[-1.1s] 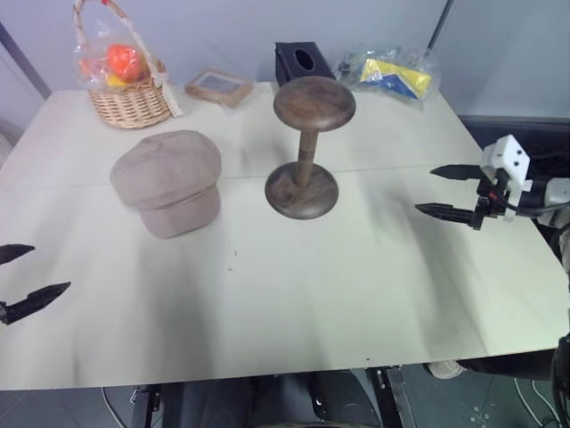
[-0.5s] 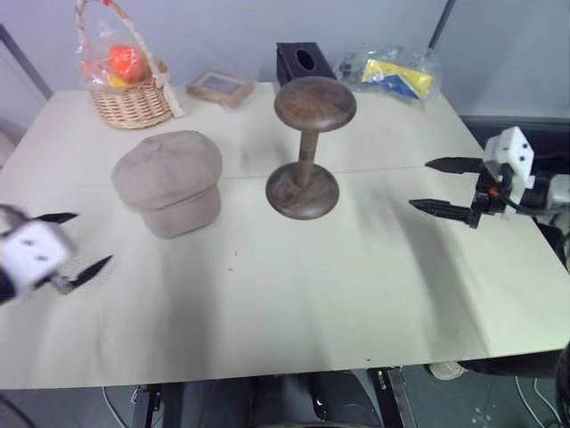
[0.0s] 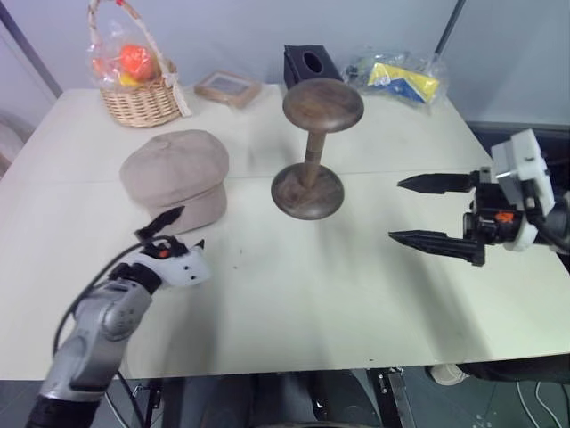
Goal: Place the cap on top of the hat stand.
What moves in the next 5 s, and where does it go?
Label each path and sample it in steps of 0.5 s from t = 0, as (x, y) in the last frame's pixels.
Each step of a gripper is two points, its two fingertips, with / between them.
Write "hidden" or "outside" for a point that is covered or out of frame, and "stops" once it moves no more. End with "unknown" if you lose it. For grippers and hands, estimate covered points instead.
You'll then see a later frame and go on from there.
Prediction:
beige cap: (173, 179) (173, 179) (173, 177) (168, 147) (190, 41) (318, 34) (344, 102) (339, 135) (331, 134) (326, 133) (322, 131)
left gripper: (184, 206)/(204, 239) (189, 195)/(197, 224) (179, 181)/(186, 204) (173, 168)/(176, 172) (175, 56)/(177, 60) (283, 38)/(284, 41) (306, 119)/(304, 121) (292, 154)/(291, 173) (251, 146)/(251, 196) (214, 147)/(209, 192) (189, 140)/(181, 184)
right gripper: (397, 185)/(388, 234) (394, 173)/(384, 230) (396, 169)/(386, 226) (416, 172)/(403, 227) (464, 145)/(444, 200) (510, 116)/(480, 171) (502, 120)/(471, 174) (484, 139)/(455, 192) (444, 168)/(422, 219) (355, 167)/(330, 211) (297, 168)/(276, 200)

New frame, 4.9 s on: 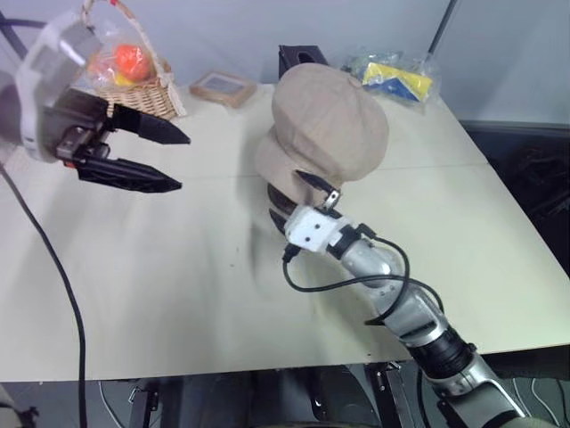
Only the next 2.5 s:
beige cap: (322, 132) (321, 129) (311, 130) (291, 141) (303, 132) (302, 135)
left gripper: (190, 142)/(182, 185) (188, 134)/(181, 177) (192, 133)/(186, 175) (185, 128)/(181, 169) (183, 127)/(181, 169) (193, 119)/(191, 160)
right gripper: (296, 170)/(269, 210) (305, 158)/(302, 164) (301, 164)/(300, 169) (300, 179)/(301, 183) (305, 166)/(305, 169) (336, 177)/(321, 213)

